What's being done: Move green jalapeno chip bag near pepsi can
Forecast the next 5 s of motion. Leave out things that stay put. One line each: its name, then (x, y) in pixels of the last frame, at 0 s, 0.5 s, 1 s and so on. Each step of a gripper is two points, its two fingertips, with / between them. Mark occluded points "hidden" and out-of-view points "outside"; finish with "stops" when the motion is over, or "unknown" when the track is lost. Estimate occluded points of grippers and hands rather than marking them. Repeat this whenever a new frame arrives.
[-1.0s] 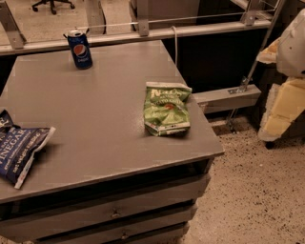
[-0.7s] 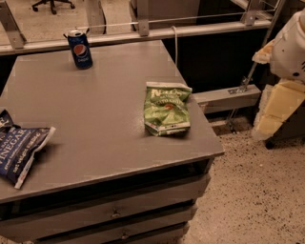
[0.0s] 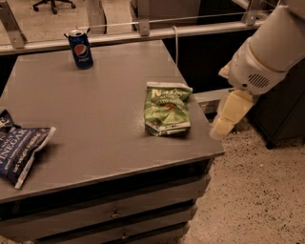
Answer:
green jalapeno chip bag: (167, 109) (167, 109) (167, 109) (165, 109) (165, 108) (163, 99) (156, 78) (158, 69) (160, 60) (147, 48) (136, 40)
robot gripper with yellow fingers: (215, 135)/(220, 73) (192, 138)/(202, 84) (173, 137)/(187, 89) (165, 134)/(175, 100) (163, 125)/(169, 107) (160, 107)/(163, 99) (155, 82)/(157, 75) (157, 72)/(159, 65) (159, 63)/(161, 55) (146, 52)/(147, 44) (135, 44)/(136, 37)

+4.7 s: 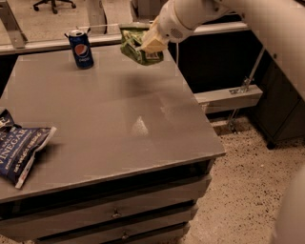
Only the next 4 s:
green jalapeno chip bag: (142, 44) (132, 37) (127, 39) (123, 44) (115, 50) (111, 57) (111, 60) stops
robot gripper with yellow fingers: (142, 48)/(143, 41) (132, 41)/(133, 35) (126, 42)/(128, 36) (122, 46)/(124, 40) (114, 51)/(116, 45) (108, 60)/(110, 47) (109, 69)/(112, 37) (120, 70)/(124, 24) (143, 61)/(147, 13)

